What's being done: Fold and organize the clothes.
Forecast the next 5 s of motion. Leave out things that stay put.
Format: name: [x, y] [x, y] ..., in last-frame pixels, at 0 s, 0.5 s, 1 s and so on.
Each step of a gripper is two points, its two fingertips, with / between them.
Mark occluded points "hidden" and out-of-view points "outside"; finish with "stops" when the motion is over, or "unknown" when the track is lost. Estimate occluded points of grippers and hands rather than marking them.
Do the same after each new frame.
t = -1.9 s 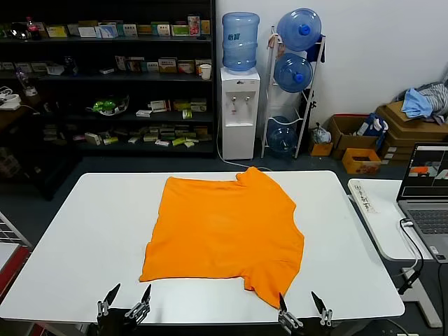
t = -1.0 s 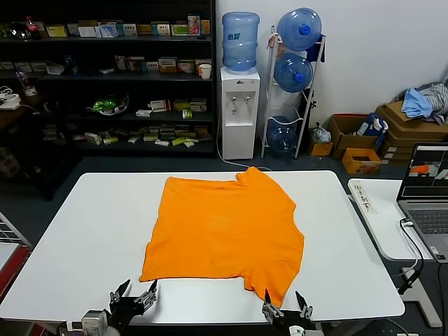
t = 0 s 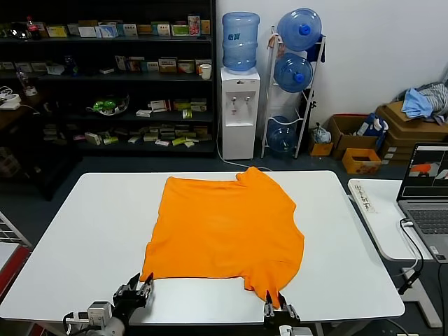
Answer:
orange T-shirt: [225, 232] [226, 237] [227, 243] [228, 250] [226, 234] [226, 228] stops
robot's left gripper: [139, 271]/[154, 271] [144, 270]/[146, 270] [136, 280]/[138, 280] [139, 284]/[140, 284] [140, 239]/[142, 239] [146, 229]/[148, 228] [142, 225]/[154, 225] [131, 243]/[157, 243] [129, 258]/[155, 258] [130, 254]/[155, 254] [132, 255]/[157, 255]
robot's right gripper: [279, 292]/[270, 291] [279, 290]/[276, 290] [294, 310]/[292, 310] [293, 296]/[291, 296] [290, 250]/[288, 250] [286, 224]/[283, 224] [284, 217]/[274, 217] [305, 228]/[278, 230] [318, 250]/[290, 250] [317, 254]/[290, 252] [312, 256]/[287, 254]

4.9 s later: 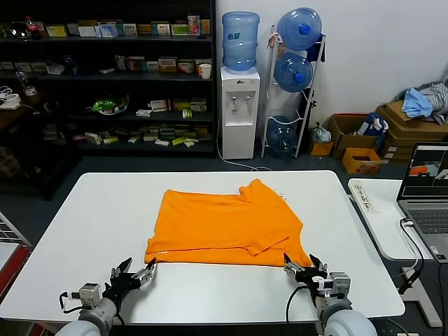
orange T-shirt: [226, 228] [226, 228] [225, 228] [224, 232] [222, 247] [221, 259] [221, 261] stops
robot's left gripper: [132, 255]/[156, 255] [140, 254]/[156, 254] [146, 254]/[149, 254] [143, 251]/[144, 251] [133, 259]/[135, 259] [130, 293]/[133, 293] [118, 262]/[137, 263] [131, 212]/[154, 211] [137, 210]/[159, 210] [143, 212]/[165, 212] [147, 214]/[169, 214]
robot's right gripper: [312, 255]/[286, 253] [307, 257]/[290, 256] [302, 257]/[300, 257] [306, 259]/[304, 259] [313, 280]/[310, 280] [318, 294]/[314, 294] [327, 250]/[305, 251] [302, 195]/[277, 193] [277, 195]/[255, 194] [267, 197]/[245, 196] [261, 202]/[243, 201]

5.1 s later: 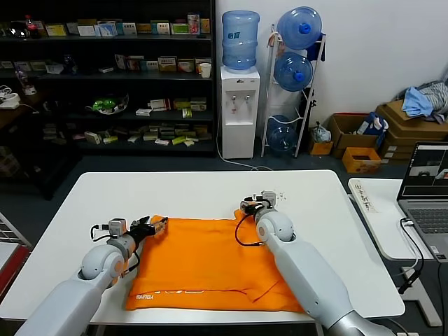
orange T-shirt: [221, 262] [221, 262] [221, 262] [220, 265] [220, 271] [220, 276] [221, 279] stops
robot's left gripper: [149, 214]/[169, 215] [156, 214]/[163, 215] [157, 211]/[158, 211] [154, 215]/[156, 215] [152, 226]/[154, 226] [148, 240]/[150, 241] [142, 249]/[150, 250] [130, 262]/[154, 264] [129, 267]/[155, 267] [133, 271]/[156, 270] [142, 273]/[150, 273]
robot's right gripper: [260, 202]/[244, 202] [256, 203]/[253, 203] [260, 196]/[258, 196] [271, 208]/[269, 208] [281, 230]/[278, 230] [286, 247]/[283, 247] [292, 254]/[283, 254] [308, 253]/[281, 254] [314, 254]/[284, 254] stops

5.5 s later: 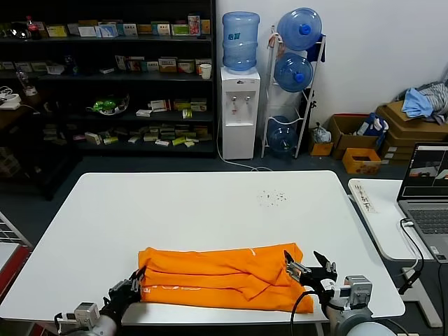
orange T-shirt: [225, 278] [191, 273] [156, 267] [131, 263] [139, 263] [144, 263] stops
robot's left gripper: [144, 265]/[146, 265] [107, 241]/[110, 241] [28, 237]/[31, 237] [88, 238]/[91, 238] [137, 239]/[139, 238] [152, 240]/[154, 240] [157, 242]/[168, 238] [116, 243]/[142, 238] [90, 248]/[115, 246] [93, 252]/[118, 251] [97, 253]/[118, 252]
robot's right gripper: [317, 251]/[287, 250] [314, 249]/[284, 247] [311, 248]/[282, 246] [310, 251]/[282, 249] [310, 253]/[282, 251] [309, 255]/[281, 252] stops

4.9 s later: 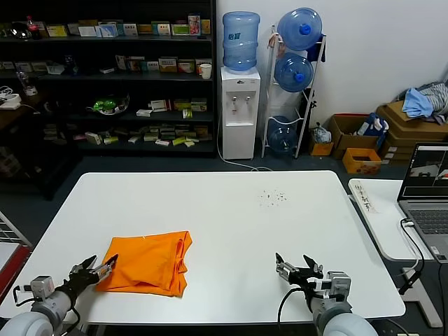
orange T-shirt: [145, 264] [145, 264] [146, 263] [141, 253] [120, 248] [99, 243] [143, 250] [176, 251] [181, 251] [188, 253] [191, 255]
robot's left gripper: [95, 253]/[118, 251] [106, 253]/[117, 252] [113, 248]/[115, 248] [116, 224]/[117, 224] [69, 212]/[71, 212] [48, 213]/[50, 212] [160, 227]/[161, 226] [211, 230]/[212, 230] [216, 226]/[217, 225] [211, 226]/[222, 222] [127, 222]/[152, 219]
robot's right gripper: [307, 255]/[279, 253] [307, 256]/[279, 253] [306, 255]/[279, 252] [306, 254]/[279, 251] [305, 254]/[277, 251] [306, 253]/[278, 250] [313, 254]/[285, 250] [318, 258]/[290, 254] [317, 258]/[289, 253] [318, 244]/[290, 241] [322, 220]/[291, 224]

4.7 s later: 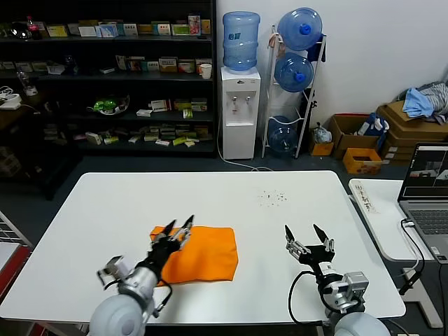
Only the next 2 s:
robot's left gripper: [185, 218]/[201, 213] [109, 227]/[136, 226] [86, 241]/[117, 242] [80, 246]/[112, 248] [77, 248]/[109, 249]
robot's right gripper: [317, 227]/[289, 227] [329, 226]/[296, 230] [340, 238]/[304, 242] [345, 244]/[308, 248] [345, 245]/[308, 249]

